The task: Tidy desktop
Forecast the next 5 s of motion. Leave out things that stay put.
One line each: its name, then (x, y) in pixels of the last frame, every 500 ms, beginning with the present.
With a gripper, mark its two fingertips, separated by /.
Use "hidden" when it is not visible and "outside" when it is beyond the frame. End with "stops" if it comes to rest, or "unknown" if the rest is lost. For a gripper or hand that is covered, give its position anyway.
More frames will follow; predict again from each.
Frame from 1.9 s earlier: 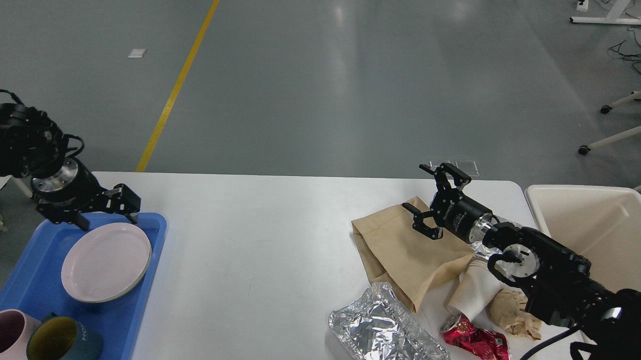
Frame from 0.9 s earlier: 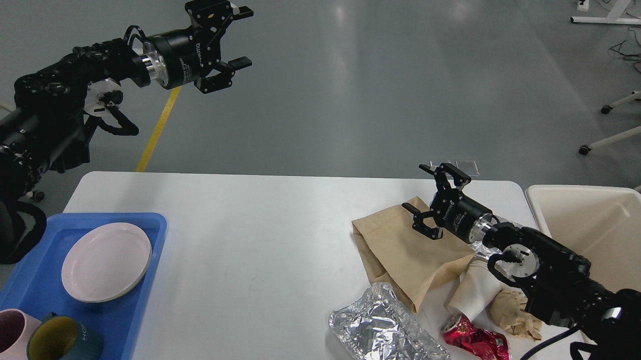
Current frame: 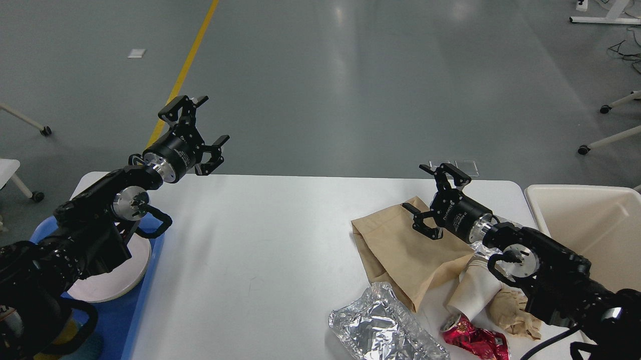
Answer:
robot's left gripper: (206, 95)/(225, 130) (178, 120)/(207, 147) (168, 116)/(200, 142) stops
robot's right gripper: (417, 164)/(402, 199) (417, 164)/(402, 199) (417, 164)/(402, 199) (417, 164)/(402, 199) (418, 163)/(403, 198) (416, 164)/(402, 199) (433, 140)/(411, 173) (441, 143)/(419, 176) (452, 145)/(429, 178) (464, 138)/(441, 172) (462, 135)/(445, 171)

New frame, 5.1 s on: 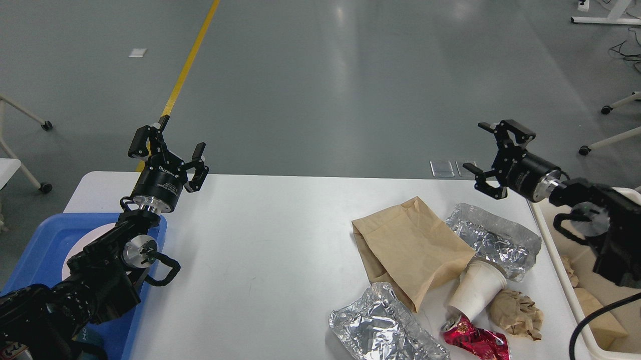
crumpled foil tray: (493, 240) (493, 240) (493, 240) (493, 240) (493, 240) (493, 240) (489, 238) (483, 237) (492, 203) (569, 124) hidden
flat brown paper bag: (411, 250) (411, 250) (411, 250) (411, 250) (411, 250) (411, 250) (411, 250) (400, 256) stops
robot's right gripper: (478, 121)/(465, 158) (559, 25)/(564, 69) (570, 71)/(611, 95) (527, 178)/(574, 192) (523, 238)/(566, 251) (513, 247)/(548, 263) (523, 257)/(530, 260) (519, 270)/(519, 270) (526, 233)/(526, 233) (611, 151)/(611, 151) outside

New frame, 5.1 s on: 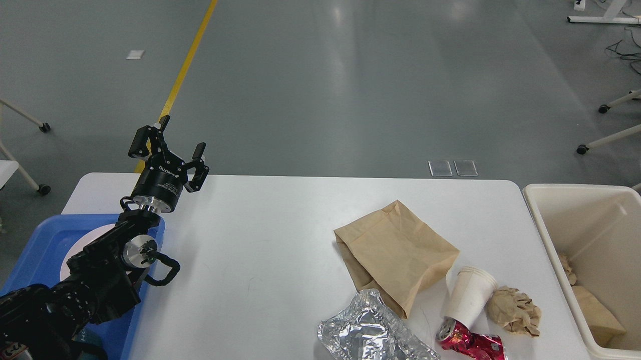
crumpled foil tray: hidden (631, 200) (603, 258) (583, 279) stops
robot's right gripper: outside outside outside outside outside (532, 157)/(578, 172) (455, 176)/(499, 180) (380, 190)/(417, 208) (395, 222)/(433, 227) (418, 247)/(452, 234) (412, 248)/(444, 231)

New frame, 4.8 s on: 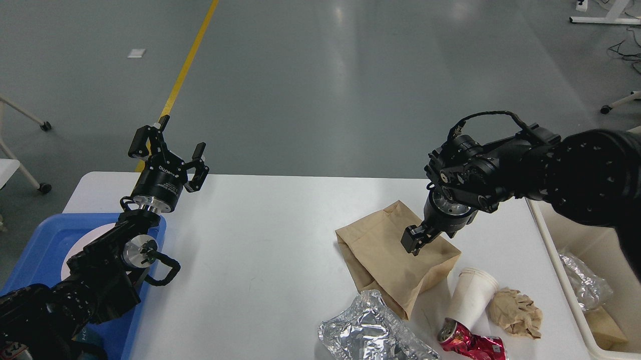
flat brown paper bag: (397, 255) (397, 255) (397, 255) (397, 255) (397, 255) (397, 255) (397, 255) (397, 255) (400, 255) (400, 253) (404, 242)
robot's right gripper: (415, 252)/(447, 235) (406, 250)/(438, 235) (392, 251)/(423, 240) (408, 234)/(442, 225) (422, 224)/(458, 217) (427, 225)/(464, 219) (428, 235)/(464, 229) (424, 235)/(460, 232) (428, 237)/(463, 234) (429, 237)/(450, 236) (436, 238)/(436, 238)

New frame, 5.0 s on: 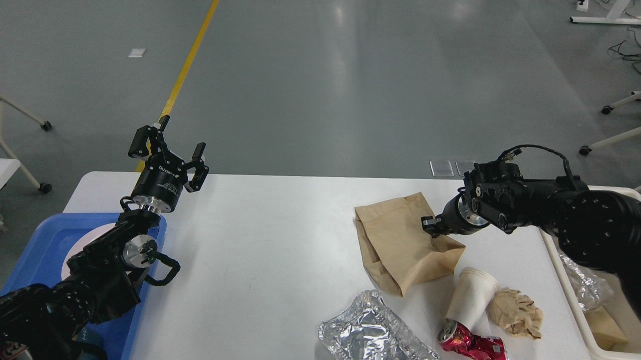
flat brown paper bag: (405, 242) (429, 199) (509, 182) (601, 170) (629, 187) (630, 232) (613, 313) stops
robot's right gripper: (436, 237)/(436, 237) (447, 196)/(447, 196) (543, 112)/(543, 112) outside outside outside outside outside (629, 100)/outside (608, 143)/outside (538, 180)/(593, 187)

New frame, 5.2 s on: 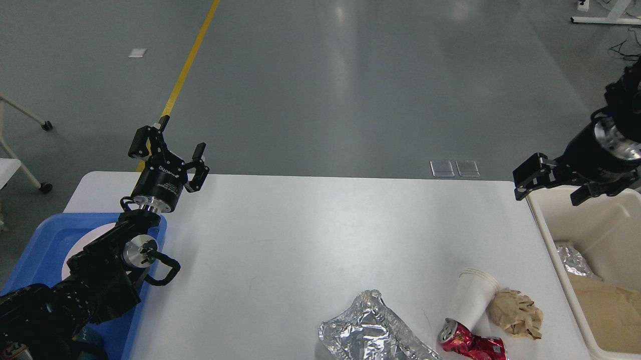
white paper cup: (471, 297) (471, 297) (471, 297) (471, 297) (464, 299) (465, 299) (472, 270) (525, 208) (610, 189) hidden hidden
robot's right gripper: (516, 198)/(568, 203) (455, 262)/(497, 263) (456, 272)/(497, 274) (461, 283)/(502, 288) (447, 286)/(486, 293) (462, 292)/(462, 292) (464, 260)/(464, 260) (499, 199)/(499, 199) (621, 169)/(621, 169) outside outside

